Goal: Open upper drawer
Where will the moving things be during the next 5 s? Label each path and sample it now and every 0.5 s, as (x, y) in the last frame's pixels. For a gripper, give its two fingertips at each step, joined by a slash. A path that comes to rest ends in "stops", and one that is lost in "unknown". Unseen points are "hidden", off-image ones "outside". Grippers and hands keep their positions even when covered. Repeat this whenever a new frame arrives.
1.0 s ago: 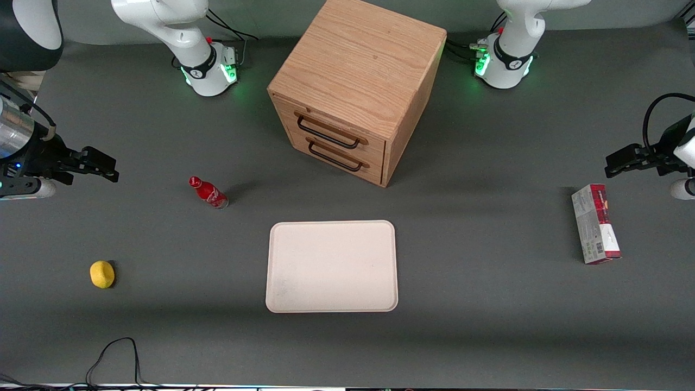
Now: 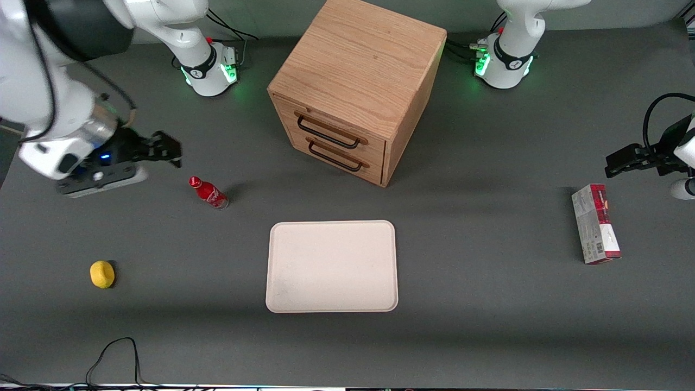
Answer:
upper wooden drawer with black handle: (349, 96) (349, 96) (349, 96) (349, 96) (349, 96) (349, 96) (349, 96) (346, 100) (339, 112) (329, 131) (318, 151)
gripper: (137, 175)/(178, 164) (195, 161)/(232, 140) (257, 140)/(285, 112) (289, 143)/(313, 114) (300, 151)/(321, 122) (306, 150)/(325, 122) (306, 157)/(325, 129) (305, 162)/(324, 135) (298, 175)/(318, 148) (283, 204)/(304, 176) (267, 229)/(288, 201)

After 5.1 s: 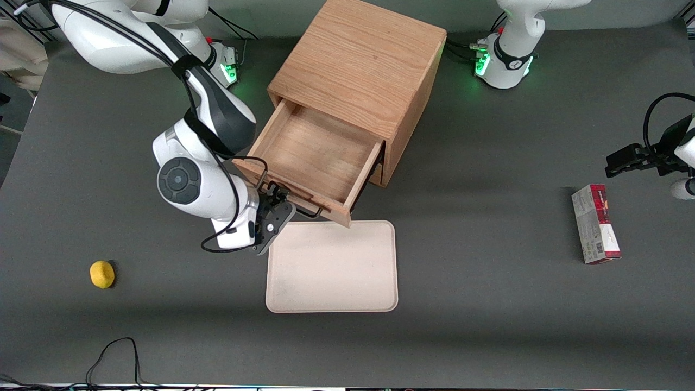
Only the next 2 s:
gripper: (264, 231)/(286, 203) (255, 242)/(278, 214) (242, 248)/(268, 219) (152, 219)/(191, 199) (88, 168)/(129, 159)

